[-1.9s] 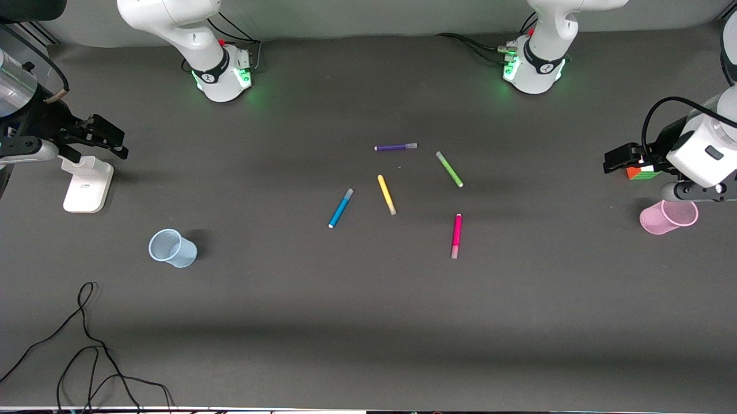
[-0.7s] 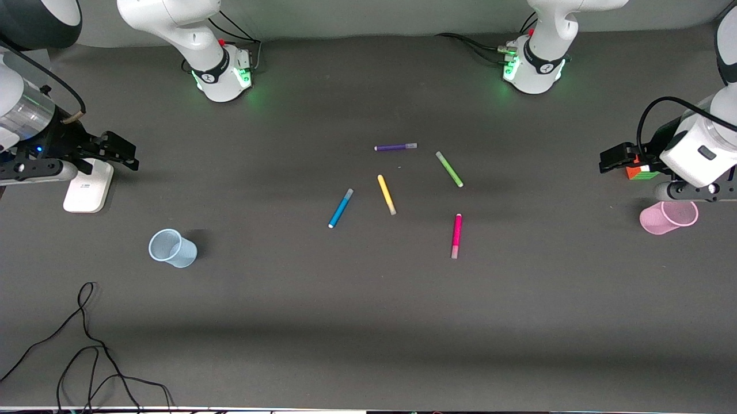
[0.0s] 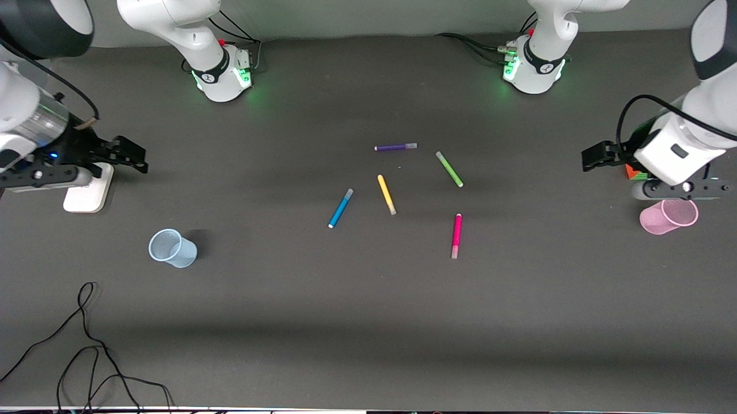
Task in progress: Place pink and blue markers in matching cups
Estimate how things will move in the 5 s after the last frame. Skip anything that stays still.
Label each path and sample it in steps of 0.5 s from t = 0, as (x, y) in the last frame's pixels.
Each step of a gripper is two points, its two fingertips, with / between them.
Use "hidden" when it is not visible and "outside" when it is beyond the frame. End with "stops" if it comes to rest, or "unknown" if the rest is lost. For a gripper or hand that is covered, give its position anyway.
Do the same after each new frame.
blue marker: (341, 208) (341, 208) (341, 208) (341, 208) (341, 208) (341, 208) (341, 208) (341, 208) (341, 208) (331, 209) (313, 210)
robot's left gripper: (587, 167)/(632, 166) (577, 167)/(622, 166) (594, 170)/(640, 169) (597, 177)/(643, 179) stops
robot's right gripper: (102, 174)/(145, 170) (144, 180)/(186, 176) (234, 196)/(274, 196) (282, 215)/(316, 218) (295, 221)/(327, 226) (307, 218)/(336, 223) (317, 219)/(342, 226) (320, 219)/(341, 225) (323, 220)/(341, 225) (329, 222)/(335, 223) (329, 223)/(334, 224)

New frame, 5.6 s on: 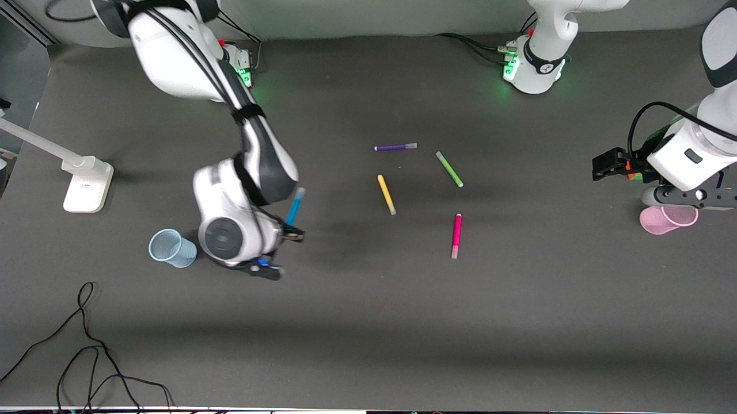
blue marker: (293, 212) (199, 221) (144, 245) (140, 247) (150, 246) (161, 247) (177, 252) stops
pink marker: (456, 236) (456, 236) (456, 236) (456, 236) (456, 236) (456, 236) (456, 236) (457, 236) (469, 239) (532, 228) (602, 217)
robot's left gripper: (596, 176)/(642, 179) (596, 177)/(642, 179) (551, 197)/(592, 202) (498, 219)/(533, 222) (470, 228)/(502, 232) (453, 237)/(481, 241) (447, 236)/(474, 241) (455, 239)/(464, 240) (464, 245)/(470, 246) (533, 232)/(540, 232) (589, 225)/(597, 225)
robot's right gripper: (283, 227)/(289, 229) (191, 237)/(198, 239) (131, 266)/(139, 266) (130, 265)/(138, 265) (144, 264)/(152, 264) (151, 260)/(158, 260) (139, 259)/(168, 257) (131, 251)/(168, 249) (110, 228)/(151, 224) (94, 194)/(136, 188) (89, 171)/(131, 164)

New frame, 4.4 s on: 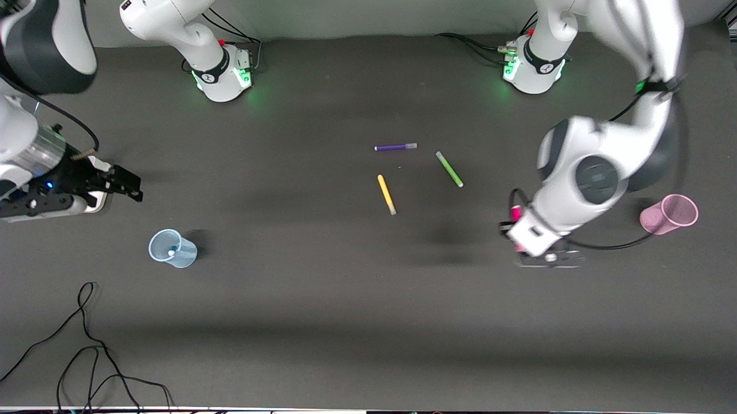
pink marker: (517, 230) (578, 220) (663, 210) (712, 210) (730, 206) (712, 203) (694, 204) (682, 207) (674, 210) (667, 214) (662, 216)
robot's left gripper: (514, 238)/(521, 238) (571, 226)/(579, 225) (669, 211)/(678, 211) (730, 202)/outside (721, 203)/(727, 209) (700, 202)/(704, 208) (678, 204)/(681, 210) (670, 204)/(674, 210) (672, 208)/(675, 214) (673, 198)/(690, 224) (698, 205)/(721, 237)
robot's right gripper: (98, 203)/(140, 198) (86, 174)/(127, 167) (91, 162)/(133, 155) (87, 157)/(130, 150) (85, 157)/(128, 151) (86, 154)/(129, 148) (96, 159)/(139, 153) (96, 160)/(139, 154) (91, 159)/(134, 154) (85, 157)/(129, 151) (82, 156)/(126, 150)

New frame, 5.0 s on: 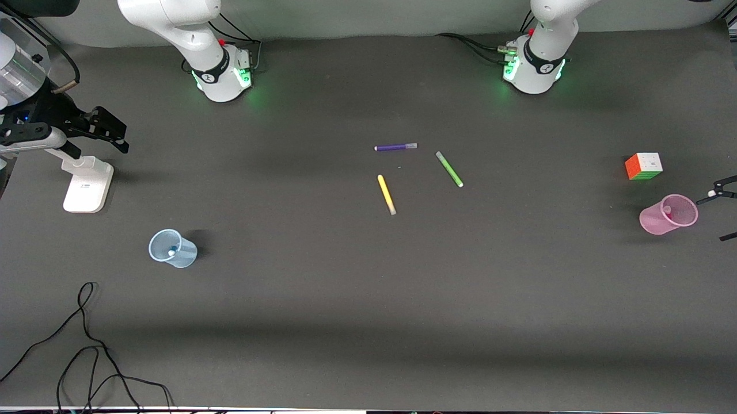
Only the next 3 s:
robot's left gripper: (698, 205)/(721, 237) (705, 195)/(736, 228) (639, 193)/(681, 207) (596, 181)/(638, 186) (591, 166)/(637, 171) (596, 167)/(644, 171) (597, 168)/(644, 172)

